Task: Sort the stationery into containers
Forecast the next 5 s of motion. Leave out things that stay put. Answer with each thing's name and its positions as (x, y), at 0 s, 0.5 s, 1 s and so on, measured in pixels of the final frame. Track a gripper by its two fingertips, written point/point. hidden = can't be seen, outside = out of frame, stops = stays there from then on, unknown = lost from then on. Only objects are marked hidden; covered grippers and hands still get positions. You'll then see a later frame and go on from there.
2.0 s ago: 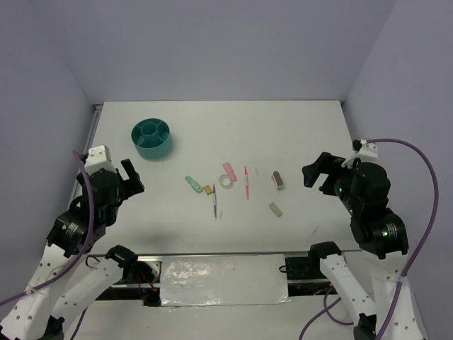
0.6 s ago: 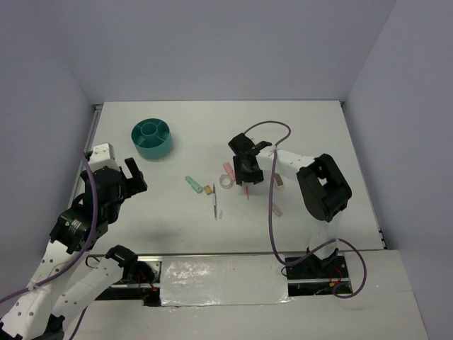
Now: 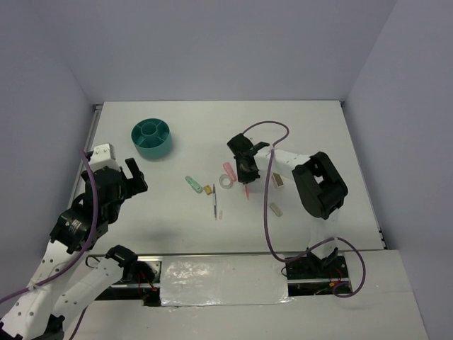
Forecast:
red pen: (246, 183) (253, 167) (283, 178) (287, 185) (287, 187) (287, 189) (286, 190) stops
robot's left gripper: (115, 180)/(142, 173) (148, 178)/(173, 176) (220, 203)/(235, 208) (219, 204)/(231, 208) (216, 206)/(228, 210) (215, 208)/(226, 211) (216, 211)/(227, 214) (218, 209)/(229, 213) (218, 210)/(229, 214) (219, 212)/(229, 214) (219, 215)/(229, 216)
robot's right gripper: (245, 183)/(245, 183) (253, 168)/(253, 168) (286, 179)/(286, 179) (288, 184)/(288, 184) (287, 186)/(287, 186) (287, 187)/(287, 187) (286, 189)/(286, 189) stops

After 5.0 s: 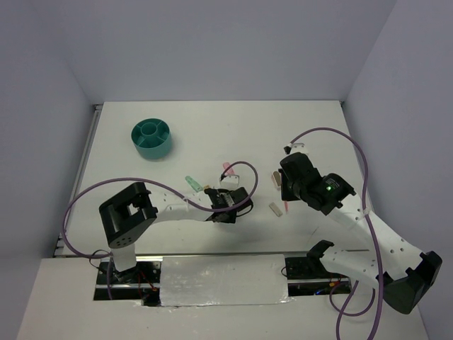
red pen: (284, 192) (284, 192) (278, 193) (255, 203) (219, 213) (214, 211) (210, 213) (210, 213) (212, 210) (212, 208) (212, 206)
translucent pink pen cap: hidden hidden hidden (222, 183) (213, 181) (205, 181) (201, 179) (203, 180) stops
robot's left gripper: (219, 215)/(229, 216) (219, 216)/(227, 217) (224, 216)/(224, 216) (221, 186)/(221, 186) (214, 182)/(214, 182) (206, 183)/(206, 183) (202, 180)/(202, 180) (204, 182)/(204, 182) stops
robot's right gripper: (285, 191)/(285, 191) (285, 190)/(285, 190) (279, 193)/(279, 193) (254, 204)/(254, 204) (217, 217)/(217, 217) (214, 209)/(214, 209) (210, 213)/(210, 213) (209, 213)/(209, 213) (211, 211)/(211, 211) (211, 207)/(211, 207) (211, 204)/(211, 204)

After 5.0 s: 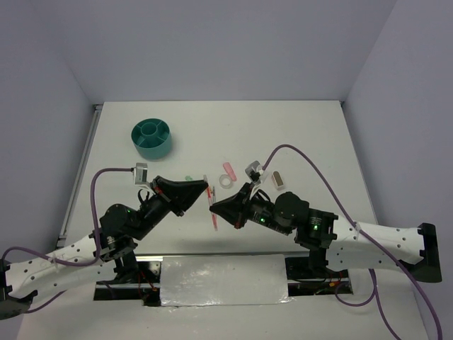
red pen: (212, 206) (212, 202) (212, 199) (214, 200) (214, 199) (210, 192) (208, 192) (209, 194) (209, 195) (209, 196) (206, 199)
translucent pink pen cap: (206, 181) (205, 179) (205, 177) (208, 178) (209, 178) (204, 171) (202, 171) (205, 173) (205, 174) (205, 175) hidden
robot's left gripper: (208, 183)/(208, 183) (208, 181)/(208, 181) (208, 180)/(208, 180) (210, 181)/(210, 181) (212, 181)/(212, 181) (214, 182)/(217, 187) (212, 185)/(213, 187) (215, 189)/(216, 190) (215, 188)/(216, 190) (206, 175)/(216, 191) (207, 168)/(215, 178)
robot's right gripper: (211, 205)/(211, 205) (213, 201)/(213, 201) (212, 198)/(212, 198) (214, 199)/(214, 199) (214, 198)/(214, 198) (210, 192)/(210, 192) (207, 193)/(207, 193) (201, 205)/(206, 196) (200, 200)/(201, 200) (200, 202)/(201, 200) (198, 206)/(199, 204)

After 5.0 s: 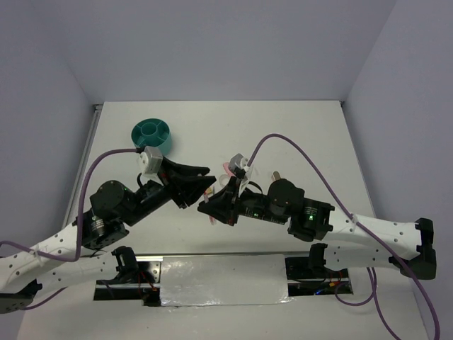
red pen: (206, 199) (205, 199) (205, 199) (205, 199) (205, 199) (208, 197) (211, 191) (216, 187) (212, 185) (209, 184) (204, 176)
translucent pink pen cap: hidden hidden (199, 178) (199, 178) hidden hidden hidden hidden hidden (202, 162) (199, 155)
robot's left gripper: (209, 169)/(216, 177) (212, 174)/(214, 176) (205, 169)/(216, 183) (201, 166)/(211, 179) (202, 168)/(208, 175) (210, 173)/(211, 174) (214, 168)/(215, 170) (218, 165)/(219, 167) (214, 173)/(218, 176) stops
robot's right gripper: (198, 206)/(199, 204) (197, 206)/(198, 204) (196, 205)/(198, 203) (197, 205)/(198, 203) (196, 206)/(197, 204) (199, 204)/(200, 202) (205, 196)/(206, 193) (208, 193)/(209, 191) (203, 189)/(204, 186) (201, 188)/(202, 185) (197, 196)/(202, 182)

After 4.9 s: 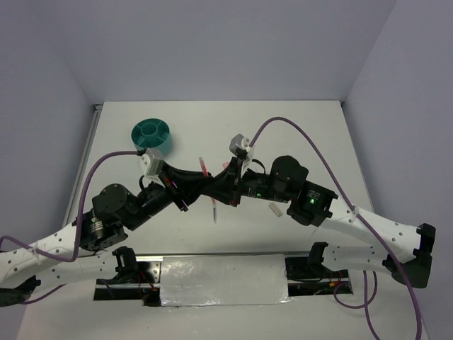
red pen: (207, 183) (192, 153) (148, 116) (146, 114) (145, 113) (146, 116) (147, 119) (148, 123) stops
translucent pink pen cap: (202, 162) (189, 135) hidden hidden (137, 101) (140, 104) (143, 109) (146, 113) stops
robot's left gripper: (213, 175)/(215, 177) (192, 145)/(195, 146) (141, 101)/(144, 101) (148, 104)/(150, 104) (140, 105)/(143, 104) (142, 111)/(144, 110) (133, 118)/(153, 111) (133, 120)/(153, 108) (187, 187)/(210, 185) (197, 197)/(217, 197) (203, 201)/(216, 201)
robot's right gripper: (199, 189)/(200, 187) (214, 204)/(225, 180) (233, 211)/(245, 187) (234, 213)/(246, 190) (231, 214)/(243, 191) (232, 215)/(244, 191) (234, 214)/(246, 190) (232, 189)/(252, 176) (252, 172)/(276, 170) (256, 177)/(281, 174) (258, 182)/(282, 179)

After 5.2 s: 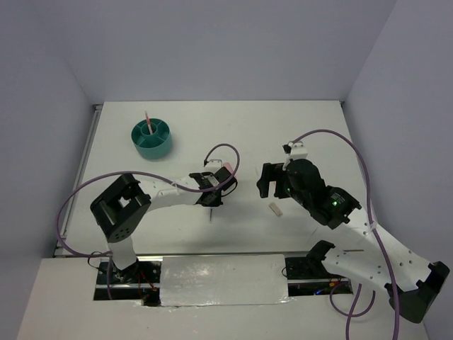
dark blue pen: (212, 204) (210, 197) (198, 191) (182, 197) (183, 199) (191, 203) (212, 207) (227, 204) stops
clear pen cap: (256, 171) (256, 171) (256, 171) (256, 171) (256, 171) hidden hidden (246, 170) (237, 172) stops
robot's left gripper: (210, 202)/(213, 202) (212, 201)/(213, 201) (196, 183)/(197, 184) (185, 195)/(186, 196) (185, 195)/(186, 196) (186, 196)/(187, 197) (220, 207)/(220, 208) (229, 201)/(229, 202) stops
robot's right gripper: (258, 183)/(283, 180) (258, 176)/(281, 175) (251, 166)/(265, 164) (252, 171)/(263, 169) (254, 172)/(260, 171) (255, 171)/(255, 171) (254, 158)/(254, 158) (246, 169)/(246, 169) (235, 175)/(235, 175) (237, 171)/(237, 171) (237, 171)/(237, 171)

